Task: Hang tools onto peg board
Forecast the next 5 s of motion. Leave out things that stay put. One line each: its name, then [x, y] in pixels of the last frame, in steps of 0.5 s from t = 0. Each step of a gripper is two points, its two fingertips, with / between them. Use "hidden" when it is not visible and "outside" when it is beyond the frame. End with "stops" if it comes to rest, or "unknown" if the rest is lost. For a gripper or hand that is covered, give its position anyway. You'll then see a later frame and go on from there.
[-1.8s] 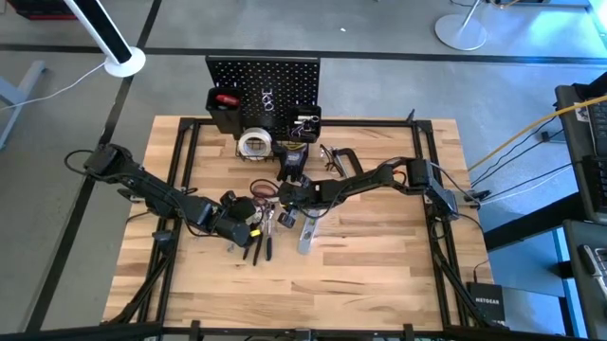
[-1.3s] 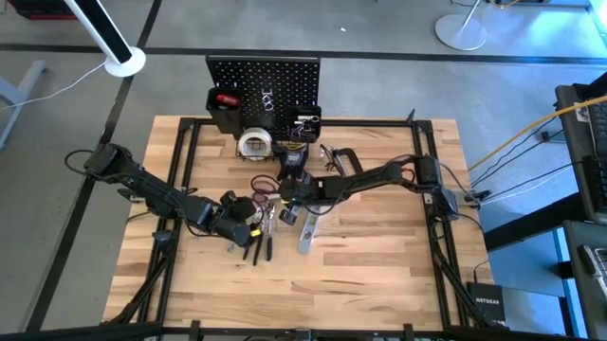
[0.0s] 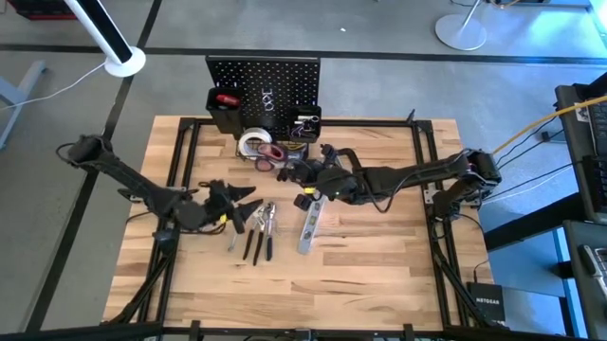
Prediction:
red and blue scissors: [274, 160] [266, 156] [263, 156] [263, 160] [267, 176] [271, 190] [273, 197] [273, 199] [271, 186] [268, 158] [264, 123]
robot's left gripper: [256, 189]/[262, 200] [270, 168]/[275, 179] [273, 154]/[280, 164] [276, 151]/[280, 157] [278, 159]/[279, 160] [288, 192]/[288, 193] [289, 202]/[289, 203] [288, 202]/[288, 204] [274, 188]/[275, 198] [255, 198]/[256, 206] [258, 200]/[259, 207]
robot's right gripper: [291, 169]/[293, 166] [282, 163]/[284, 159] [282, 163]/[284, 160] [281, 164]/[283, 161] [285, 175]/[289, 167] [283, 200]/[284, 184] [281, 196]/[282, 185] [280, 197]/[280, 193] [279, 190]/[280, 186] [278, 136]/[279, 132] [265, 85]/[266, 81]

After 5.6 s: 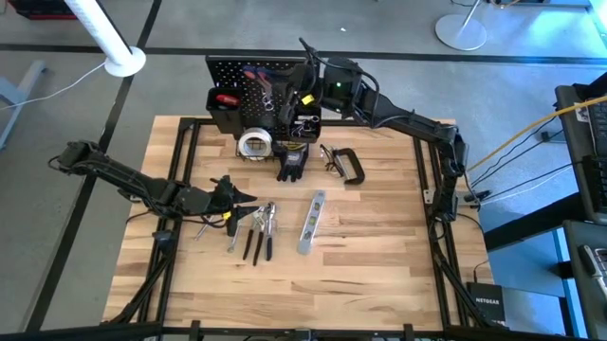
red and blue scissors: [260, 82] [259, 89] [259, 94] stops
robot's left gripper: [257, 200]/[259, 207] [257, 200]/[259, 207] [257, 200]/[259, 207] [257, 200]/[259, 208] [258, 200]/[259, 208] [257, 199]/[259, 207] [257, 199]/[259, 207] [257, 201]/[259, 209] [261, 204]/[263, 212] [273, 208]/[274, 216] [270, 215]/[273, 224]
robot's right gripper: [266, 77]/[267, 74] [264, 83]/[265, 79] [261, 94]/[263, 91] [263, 100]/[265, 94] [273, 90]/[280, 77] [272, 98]/[278, 85] [278, 93]/[284, 80] [299, 170]/[298, 153] [327, 225]/[323, 211] [329, 230]/[327, 217] [331, 230]/[330, 218]

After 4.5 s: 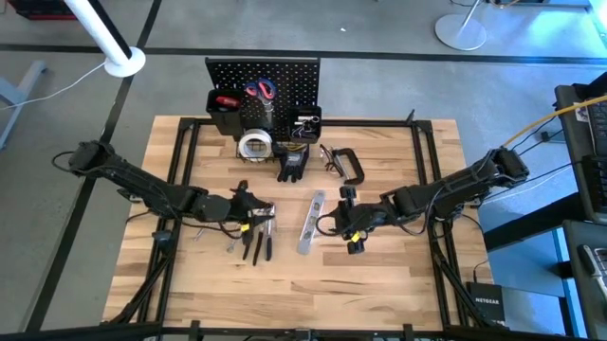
black-handled ratchet wrench: [270, 231] [270, 231] [270, 231] [269, 231] [268, 231] [264, 229] [274, 202] [259, 141] [240, 93] [229, 73] [229, 86]
black-handled pliers: [256, 234] [256, 234] [256, 234] [256, 234] [255, 233] [249, 226] stops
robot's left gripper: [273, 208]/[274, 216] [270, 215]/[273, 224] [266, 214]/[272, 219] [269, 219]/[275, 223] [269, 217]/[274, 221] [271, 218]/[273, 219] [284, 202]/[285, 203] [266, 140]/[267, 142] [232, 74]/[234, 75] [229, 71]/[232, 72] [232, 87]/[235, 88]

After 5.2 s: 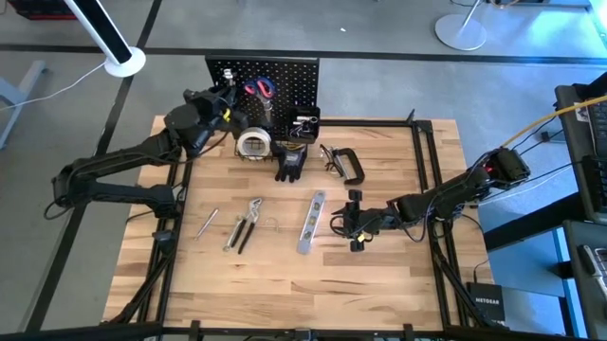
slim silver metal tool: [206, 224] [206, 224] [206, 224] [206, 224] [206, 224] [206, 224] [206, 224] [206, 224] [206, 224] [197, 218] [192, 214]
robot's left gripper: [232, 89]/[234, 90] [229, 89]/[233, 91] [225, 82]/[237, 88] [243, 120]/[252, 131] [249, 175]/[255, 185] [253, 206]/[259, 215] [245, 221]/[252, 229] [242, 216]/[249, 224] [244, 216]/[250, 223] [249, 219]/[250, 221] [257, 215]/[258, 217]

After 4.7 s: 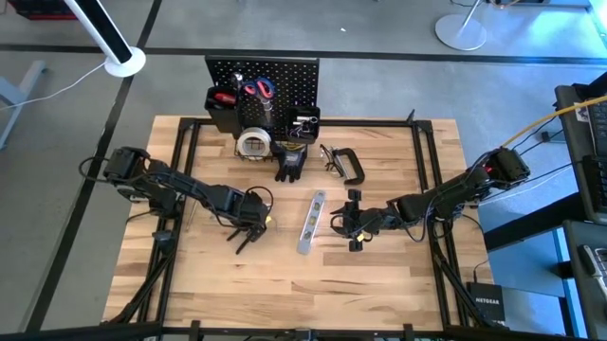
black-handled pliers: [249, 225] [258, 213] [247, 177] [222, 126] [211, 94] [218, 89] [225, 84] [225, 90] [224, 96] stops
robot's left gripper: [249, 219]/[251, 220] [260, 213]/[261, 214] [260, 180]/[261, 182] [233, 122]/[235, 124] [202, 77]/[204, 78] [221, 76]/[223, 77] [219, 83]/[222, 84] [217, 87]/[223, 89] [221, 94]/[232, 102] [254, 165]/[257, 177] [242, 203]/[245, 214]

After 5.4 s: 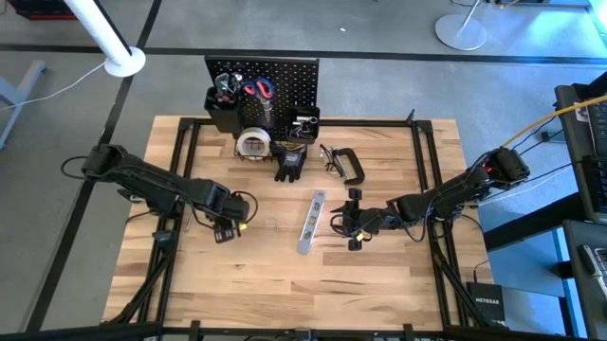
robot's left gripper: [224, 214]/[226, 224] [220, 216]/[222, 226] [221, 220]/[222, 225] [222, 221]/[222, 222] [231, 219]/[231, 220] [246, 215]/[246, 216] [242, 217]/[245, 222] [239, 220]/[242, 227] [240, 224]/[241, 224] [242, 222]/[242, 223] [252, 222]/[252, 224]
robot's right gripper: [331, 225]/[331, 213] [330, 225]/[331, 213] [331, 225]/[331, 213] [331, 225]/[331, 213] [331, 225]/[331, 213] [330, 225]/[331, 213] [330, 225]/[331, 213] [330, 225]/[331, 213] [331, 225]/[331, 213] [328, 226]/[327, 214] [309, 225]/[306, 215]

